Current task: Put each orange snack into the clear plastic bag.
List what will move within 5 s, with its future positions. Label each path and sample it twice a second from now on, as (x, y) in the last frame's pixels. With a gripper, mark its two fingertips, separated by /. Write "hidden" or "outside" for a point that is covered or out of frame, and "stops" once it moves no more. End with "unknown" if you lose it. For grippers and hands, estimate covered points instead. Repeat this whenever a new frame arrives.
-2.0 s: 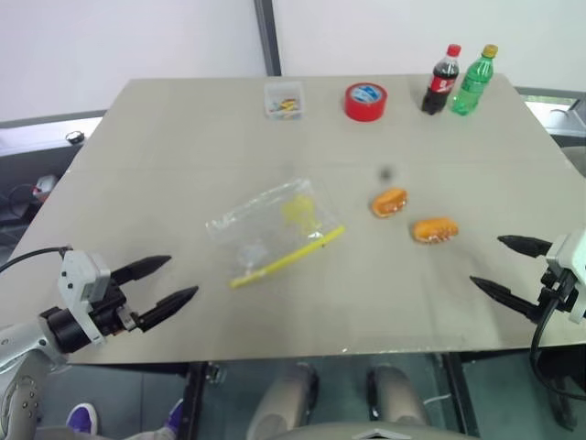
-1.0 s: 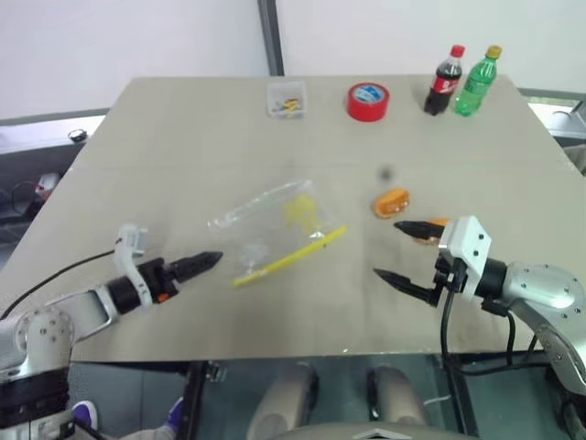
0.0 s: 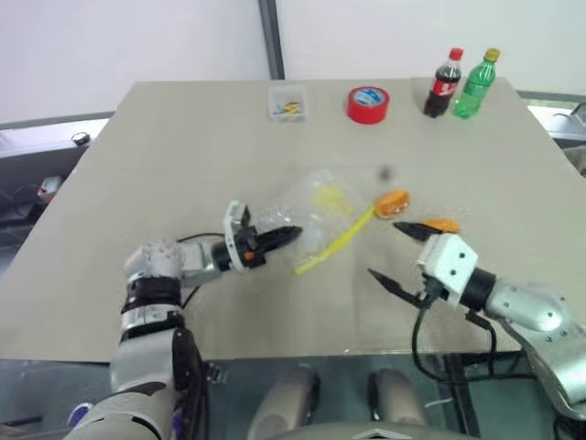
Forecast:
clear plastic bag with yellow zip: (316, 218) (307, 217) (309, 204) (311, 191) (296, 182) (288, 180) (288, 179) (292, 172) (297, 166) (297, 174) (296, 181)
wrapped orange snack: (391, 203) (384, 202) (381, 202) (379, 202) (376, 201) (375, 201) (375, 201) (375, 201) (375, 203) hidden (375, 203)
wrapped orange snack: (438, 230) (429, 228) (427, 228) (425, 228) (422, 227) (420, 226) (420, 226) (420, 226) (420, 226) hidden (423, 226)
left gripper: (302, 228)/(301, 232) (292, 210)/(290, 214) (284, 205)/(292, 216) (277, 201)/(293, 219) (296, 191)/(313, 217) (298, 182)/(314, 210) (292, 184)/(305, 203) (288, 186)/(292, 191) (281, 176)/(284, 180) (282, 186)/(285, 190) (279, 199)/(282, 204)
right gripper: (367, 269)/(393, 224) (353, 247)/(371, 209) (352, 209)/(365, 185) (351, 171)/(359, 160) (334, 159)/(338, 154) (326, 160)/(330, 156) (327, 161)/(332, 157) (338, 169)/(344, 164) (342, 178)/(349, 173) (329, 178)/(335, 172) (336, 189)/(344, 177)

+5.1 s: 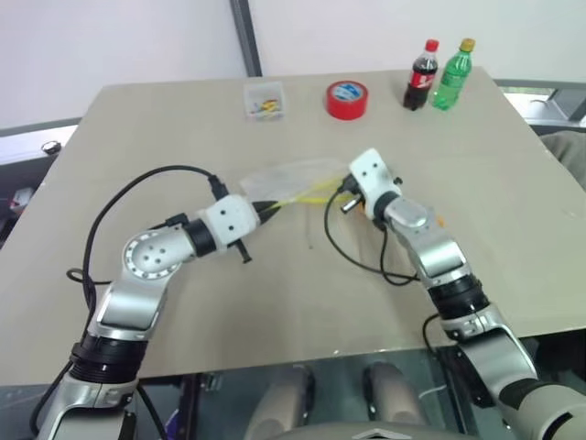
clear plastic bag with yellow zip: (296, 182) (284, 185) (274, 171) stops
wrapped orange snack: (375, 203) (372, 199) (374, 201) (380, 199) (395, 202) (394, 214) (402, 220) (399, 229) (380, 225) (370, 222) (372, 218)
left gripper: (278, 202)/(281, 206) (267, 203)/(270, 208) (255, 193)/(259, 198) (256, 186)/(258, 191) (257, 188)/(259, 192) (257, 190)/(260, 194) (257, 190)/(260, 194) (259, 190)/(261, 195) (261, 192)/(263, 196) stops
right gripper: (337, 191)/(346, 178) (311, 197)/(318, 163) (331, 192)/(352, 156) (357, 197)/(386, 178) (376, 190)/(409, 188) (372, 201)/(409, 195) (379, 215)/(414, 204) (378, 227)/(401, 206) (356, 228)/(382, 207) (346, 229)/(373, 211) (360, 224)/(377, 214)

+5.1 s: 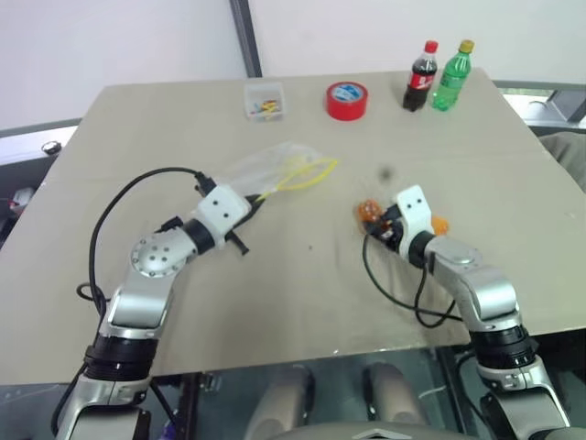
clear plastic bag with yellow zip: (277, 170) (284, 183) (277, 199) (275, 203) (296, 191) (302, 186) (305, 187) (303, 188) (291, 194) (279, 205) (283, 203)
wrapped orange snack: (373, 217) (335, 193) (304, 200) (296, 196) (306, 189) (314, 190) (319, 189) (320, 189) (310, 191) (292, 197) (294, 198)
wrapped orange snack: (431, 231) hidden (429, 230) (429, 232) hidden (434, 236) (430, 229) (407, 219) (329, 208) (311, 196) (313, 188)
left gripper: (262, 194)/(265, 199) (271, 203)/(274, 208) (278, 227)/(281, 233) (274, 233)/(277, 238) (263, 204)/(266, 209) (273, 192)/(276, 196) (277, 193)/(279, 198) (278, 200)/(281, 205) (280, 218)/(284, 223) (279, 243)/(283, 247) (276, 234)/(279, 240)
right gripper: (363, 223)/(378, 214) (331, 196)/(346, 189) (304, 208)/(317, 196) (302, 207)/(316, 192) (319, 199)/(346, 174) (406, 215)/(439, 213) (420, 223)/(446, 218) (398, 227)/(416, 212) (326, 222)/(341, 208) (310, 213)/(323, 198) (310, 205)/(327, 185)

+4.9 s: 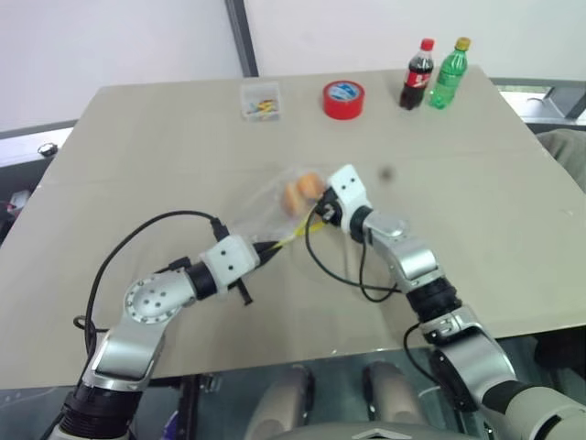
clear plastic bag with yellow zip: (281, 205) (287, 195) (283, 190) (291, 183) (299, 175) (301, 190) (300, 203) (299, 203) (299, 203) (300, 200) (301, 194)
wrapped orange snack: (293, 199) (294, 196) (292, 192) (301, 185) (294, 181) (294, 196) (298, 205) (294, 205) (293, 206) (296, 204) (303, 199)
left gripper: (279, 241)/(282, 247) (264, 212)/(268, 217) (258, 200)/(263, 205) (256, 187)/(261, 191) (261, 156)/(266, 161) (272, 172)/(275, 177) (277, 194)/(280, 199) (280, 198)/(283, 202) (280, 199)/(282, 203) (278, 197)/(281, 201) (274, 190)/(277, 195)
right gripper: (310, 204)/(325, 188) (321, 212)/(342, 179) (340, 220)/(347, 186) (347, 185)/(348, 168) (393, 132)/(396, 125) (368, 170)/(380, 145) (319, 208)/(331, 176) (295, 207)/(298, 184) (284, 203)/(284, 190) (289, 197)/(289, 191) (316, 183)/(316, 176)

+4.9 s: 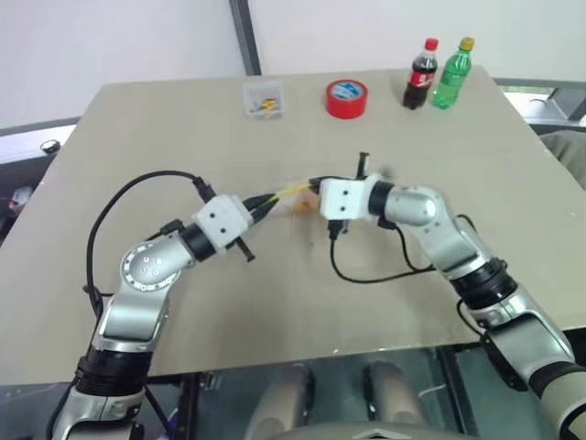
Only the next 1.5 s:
clear plastic bag with yellow zip: (302, 195) (295, 188) (299, 183) (323, 133)
wrapped orange snack: (303, 201) (300, 190) (305, 186) (338, 151)
wrapped orange snack: (319, 196) (316, 181) (320, 176) (349, 133)
left gripper: (276, 194)/(278, 199) (266, 174)/(270, 180) (264, 169)/(267, 174) (277, 106)/(280, 112)
right gripper: (309, 187)/(309, 181) (343, 165)/(345, 159) (358, 159)/(360, 153) (385, 93)/(387, 87)

